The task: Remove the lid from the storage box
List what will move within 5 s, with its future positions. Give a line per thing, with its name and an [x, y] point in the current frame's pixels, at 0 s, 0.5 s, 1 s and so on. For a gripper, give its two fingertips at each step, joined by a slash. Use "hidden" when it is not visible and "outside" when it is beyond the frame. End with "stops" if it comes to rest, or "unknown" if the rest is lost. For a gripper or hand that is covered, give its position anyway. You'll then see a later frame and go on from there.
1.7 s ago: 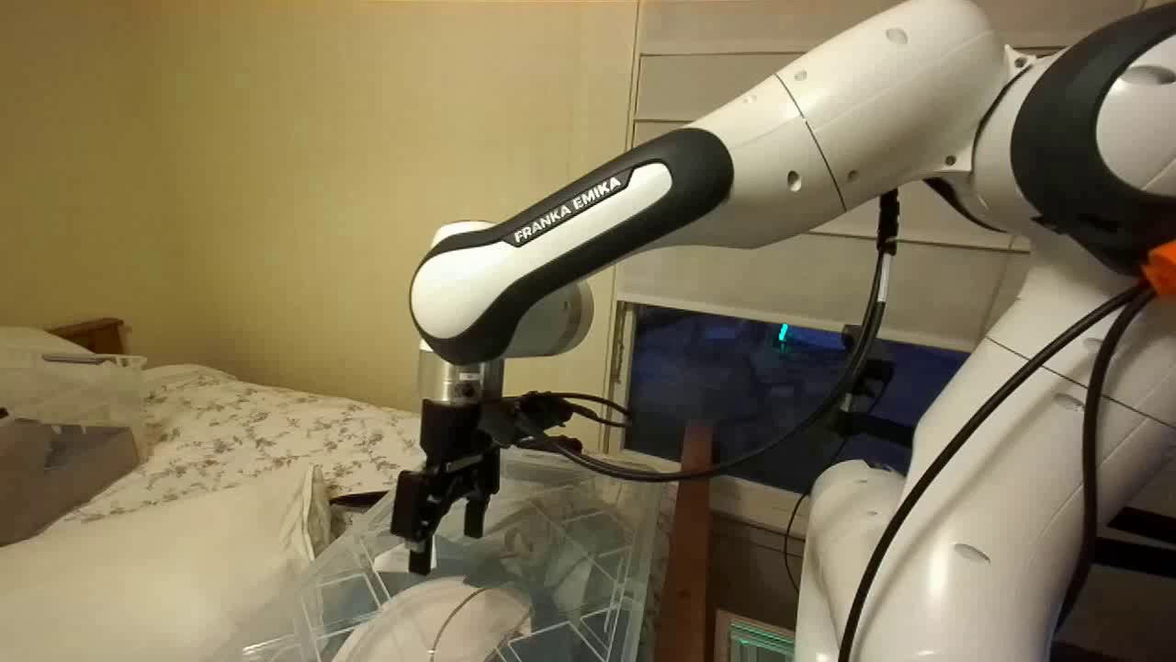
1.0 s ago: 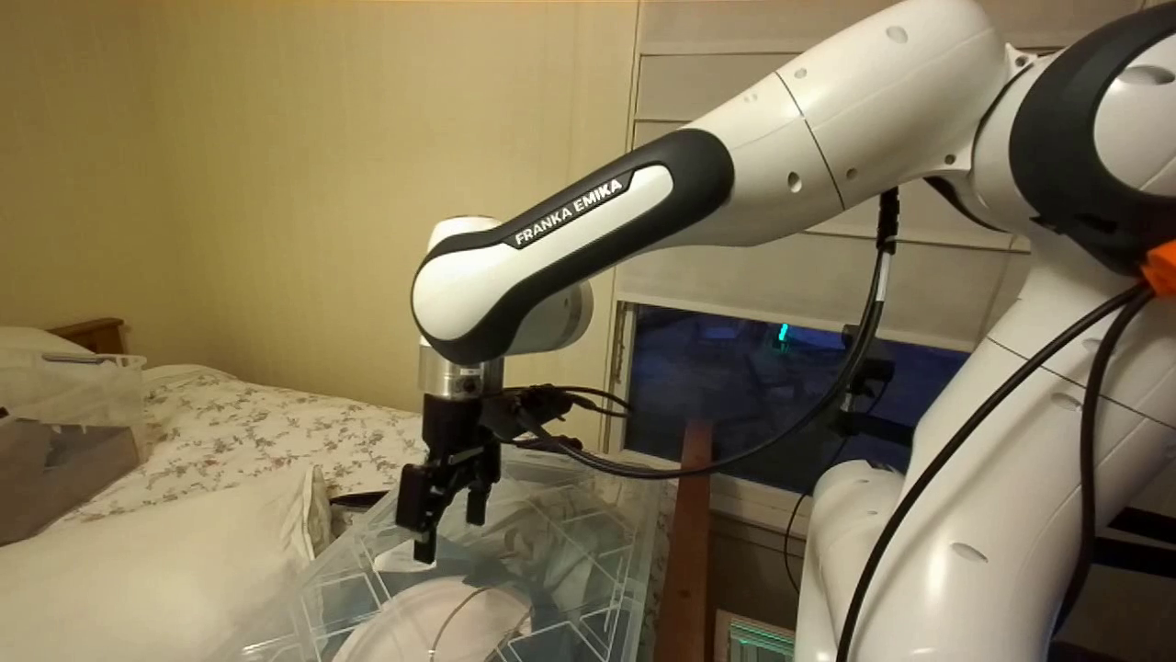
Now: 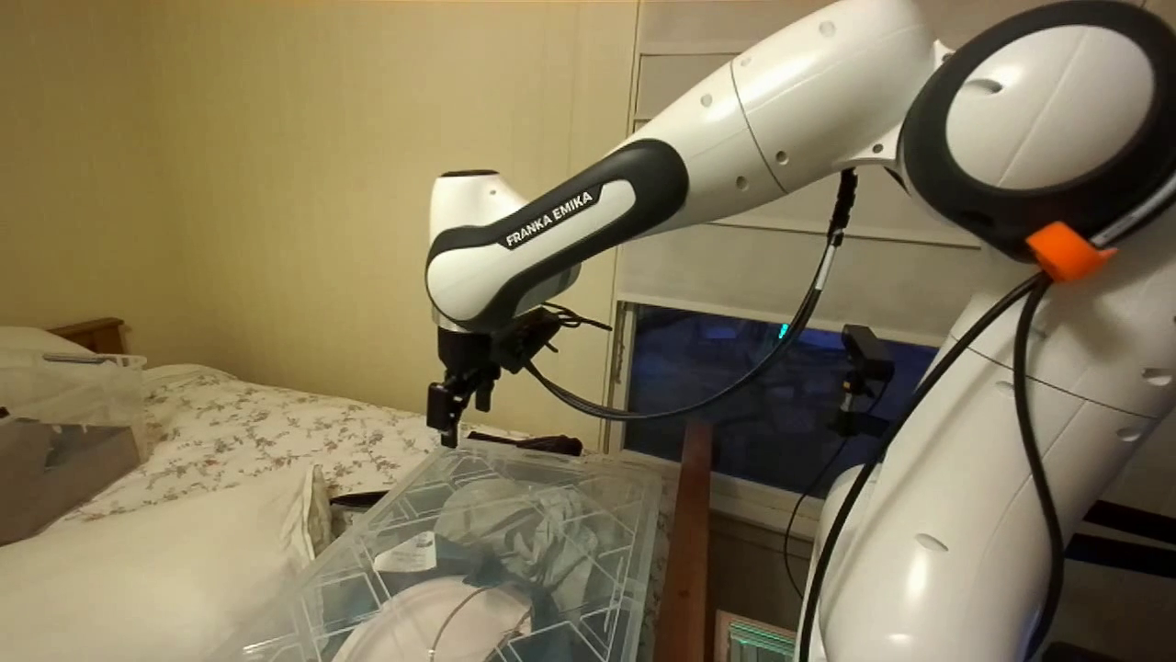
clear plastic lid: [481, 577] [481, 577] [481, 577] [481, 577] [480, 575] [475, 569] [461, 555] [444, 541] [401, 559] [369, 588] [369, 588]
gripper: [481, 409]/[450, 442] [475, 420]/[455, 442] [472, 418]/[453, 439] [482, 426]/[467, 447] [499, 453]/[486, 461] [491, 447]/[484, 447] [470, 412]/[463, 411] [424, 389]/[415, 382] [323, 344]/[307, 326] [264, 377]/[240, 366] [404, 337]/[366, 335]

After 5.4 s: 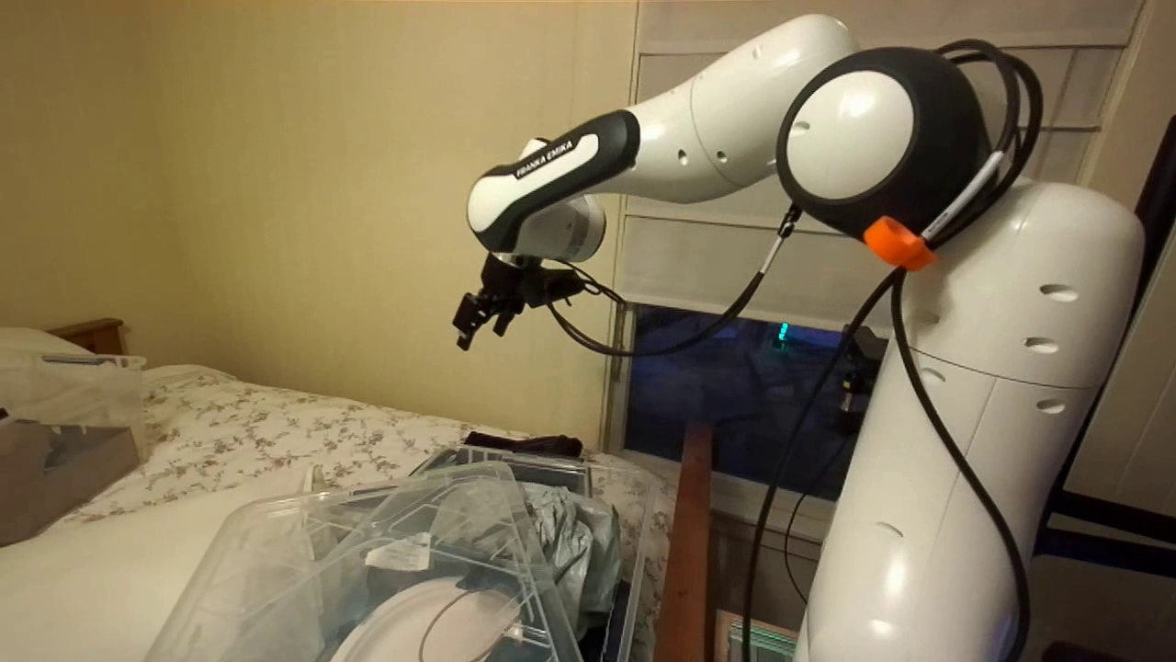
clear plastic lid: [369, 588] [369, 588] [369, 588] [369, 588] [369, 588] [369, 588] [365, 583] [343, 570] [291, 542] [228, 504] [179, 480]
gripper: [497, 333]/[464, 346] [557, 388]/[528, 403] [553, 443]/[516, 442] [523, 478]/[482, 468] [520, 485]/[480, 470] [511, 505]/[472, 484] [483, 486]/[466, 473] [463, 448]/[459, 443] [413, 399]/[410, 395] [267, 325]/[263, 319] [200, 313]/[195, 306]

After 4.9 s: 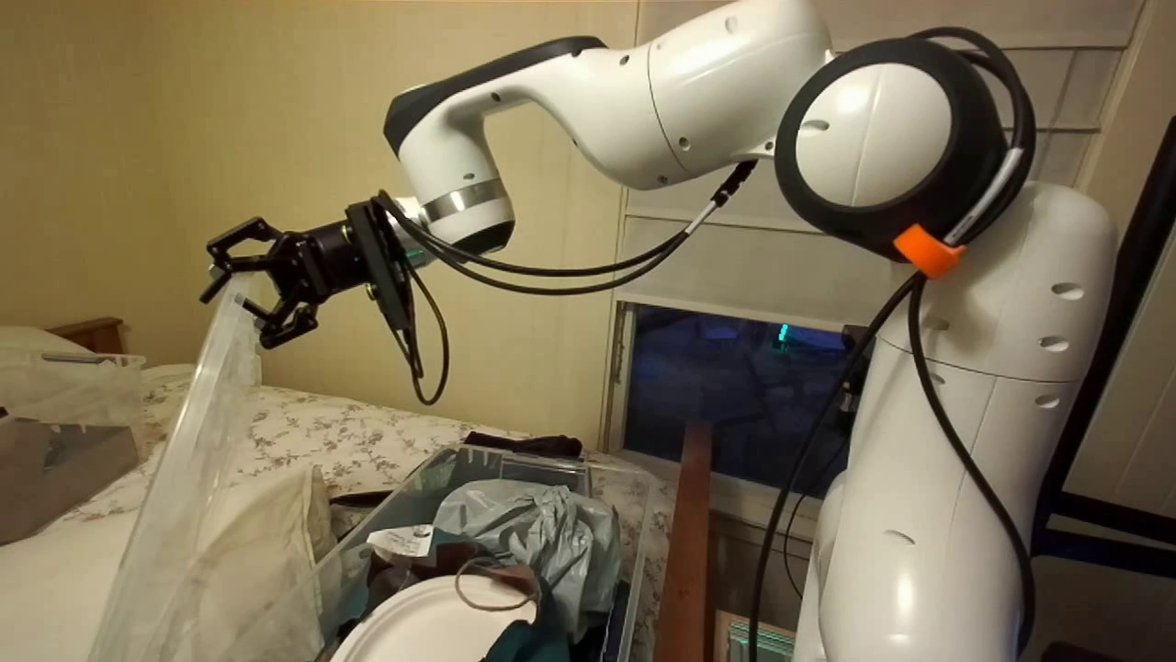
clear plastic lid: [182, 482] [161, 468] [114, 401] [96, 372] [111, 361] [150, 364] [197, 371] [243, 378] [248, 399] [262, 422] [284, 450]
gripper: [198, 313]/[193, 306] [175, 277]/[170, 269] [87, 107]/[84, 98] [84, 94]/[81, 85] [117, 103]/[114, 95] [181, 119]/[180, 113] [222, 151]/[220, 146] [230, 202]/[227, 198] [233, 238]/[230, 234] [260, 288]/[245, 273] [324, 380]/[280, 349]

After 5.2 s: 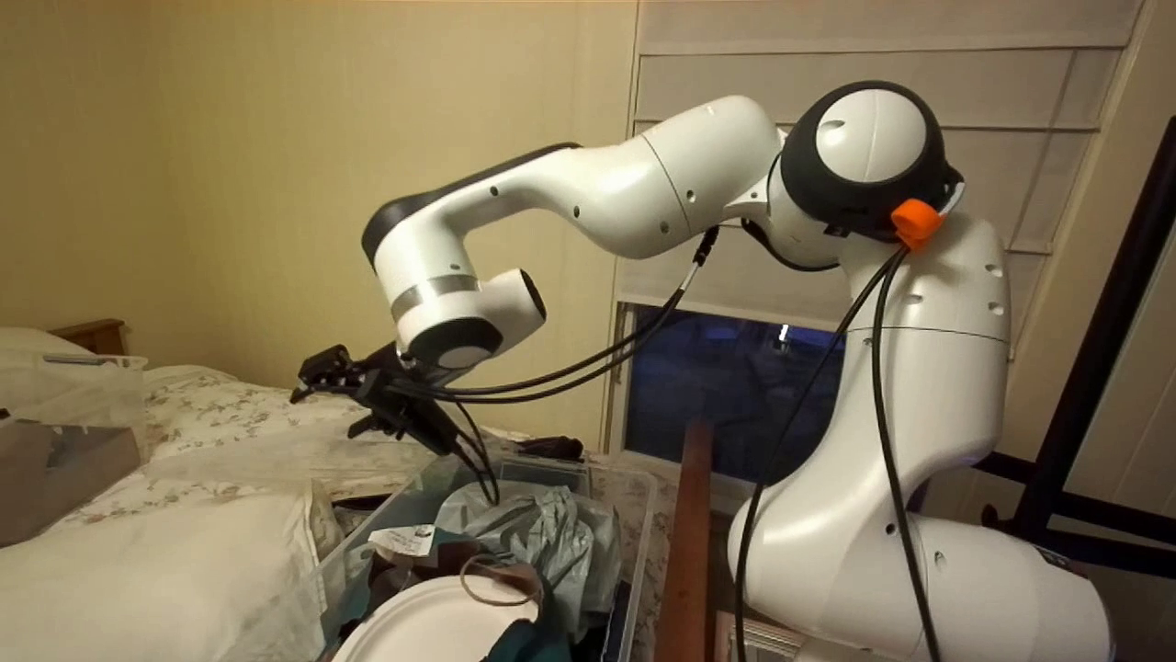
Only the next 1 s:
gripper: [347, 430]/[295, 397] [359, 482]/[305, 452] [367, 384]/[313, 363]

